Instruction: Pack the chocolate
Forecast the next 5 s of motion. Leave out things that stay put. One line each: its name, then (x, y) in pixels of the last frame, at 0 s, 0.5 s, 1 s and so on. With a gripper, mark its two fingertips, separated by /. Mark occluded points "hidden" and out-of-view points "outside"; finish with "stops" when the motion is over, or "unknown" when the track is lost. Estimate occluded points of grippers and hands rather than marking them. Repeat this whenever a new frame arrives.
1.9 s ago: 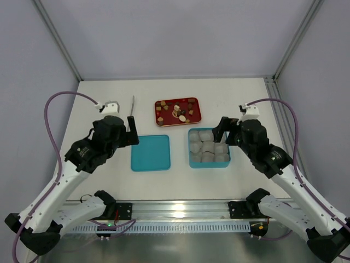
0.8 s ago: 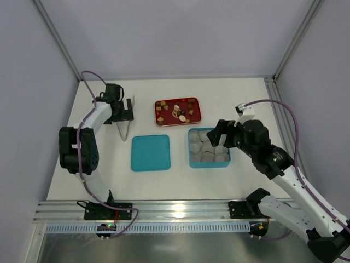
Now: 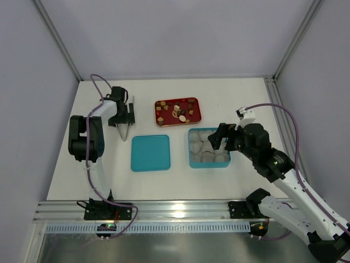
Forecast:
metal tongs: (124, 117) (122, 113) (119, 106) (128, 102) (149, 102) (170, 108) (178, 112) stops
robot's left gripper: (117, 126)/(131, 124) (120, 125)/(129, 124) (117, 120)/(123, 119) (119, 114)/(126, 113) (147, 111)/(154, 112) (167, 119)/(173, 120) (172, 123)/(179, 125) (173, 125)/(180, 126) (174, 125)/(180, 127) (175, 121)/(180, 122) (176, 121)/(181, 122)

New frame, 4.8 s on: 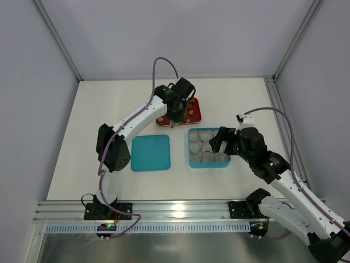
metal tongs: (179, 111) (182, 113) (190, 120) (201, 129) (211, 134) (212, 135) (212, 131) (205, 118) (191, 106) (186, 104) (185, 108)
robot's left gripper: (176, 121)/(180, 122) (178, 121)/(183, 123) (185, 128)/(190, 130) (203, 139)/(207, 141) (207, 142)/(211, 144) (206, 142)/(213, 145) (208, 139)/(214, 142) (200, 124)/(207, 126) (181, 106)/(188, 108) (181, 112)/(187, 114) (180, 118)/(186, 120)
robot's right gripper: (211, 141)/(229, 141) (213, 137)/(232, 138) (222, 133)/(241, 135) (229, 132)/(249, 136) (229, 133)/(249, 136) (228, 134)/(248, 137) (227, 134)/(247, 137) (226, 134)/(246, 137) (222, 135)/(242, 138) stops

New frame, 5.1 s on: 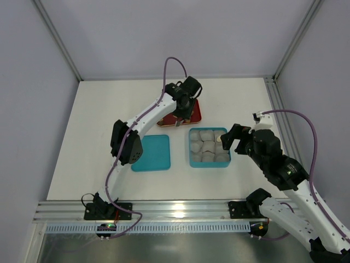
metal tongs: (185, 109) (185, 109) (186, 108) (186, 108) (186, 107) (188, 107) (195, 117) (197, 133) (200, 134) (201, 134) (195, 121)
robot's left gripper: (180, 118)/(186, 119) (181, 117)/(187, 119) (182, 118)/(188, 120) (182, 118)/(188, 120) (182, 118)/(187, 119) (183, 115)/(188, 117) (192, 124)/(196, 126) (193, 140)/(198, 142) (195, 141)/(200, 143) (195, 141)/(202, 145) (197, 135)/(204, 138)

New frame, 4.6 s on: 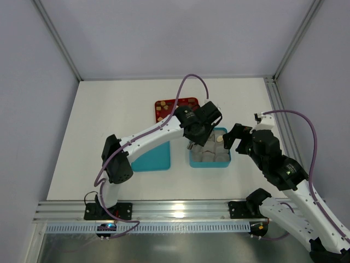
metal tongs: (201, 134) (193, 117) (188, 109) (185, 107) (183, 105) (183, 106) stops
robot's left gripper: (196, 140)/(202, 144) (194, 128)/(201, 131) (177, 111)/(185, 112) (177, 113)/(184, 115) (176, 114)/(183, 116) (176, 117)/(183, 119) (177, 118)/(184, 120) stops

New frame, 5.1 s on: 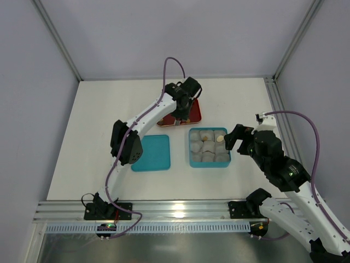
metal tongs: (183, 108) (183, 106) (182, 107) (191, 127) (192, 130) (193, 132) (193, 133) (194, 122) (184, 109) (179, 106) (179, 108)
robot's left gripper: (178, 119)/(183, 120) (178, 116)/(182, 117) (179, 114)/(183, 115) (185, 132)/(190, 134) (185, 140)/(190, 142) (186, 140)/(191, 143) (186, 139)/(192, 142) (189, 128)/(197, 132) (172, 112)/(180, 114) (170, 115)/(178, 118) (170, 118)/(177, 120)

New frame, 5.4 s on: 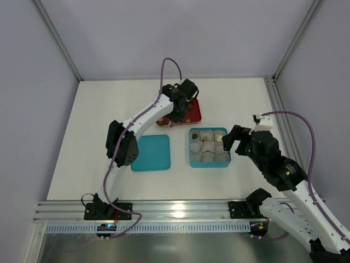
metal tongs: (179, 110) (179, 112) (179, 113) (179, 113) (179, 114) (178, 113) (177, 110) (178, 109) (192, 123) (207, 139) (215, 151)
robot's left gripper: (171, 120)/(177, 122) (171, 121)/(177, 123) (171, 122)/(176, 124) (170, 122)/(176, 124) (170, 123)/(176, 125) (171, 122)/(175, 124) (171, 119)/(175, 121) (171, 118)/(175, 119) (186, 125)/(190, 127) (205, 146)/(209, 148) (209, 156)/(213, 159)
robot's right gripper: (223, 137)/(243, 140) (223, 137)/(243, 140) (223, 137)/(243, 140) (223, 137)/(243, 140) (223, 137)/(243, 140) (223, 137)/(243, 140) (223, 137)/(243, 140) (222, 137)/(242, 139) (223, 133)/(244, 136) (234, 129)/(255, 134) (235, 131)/(256, 135)

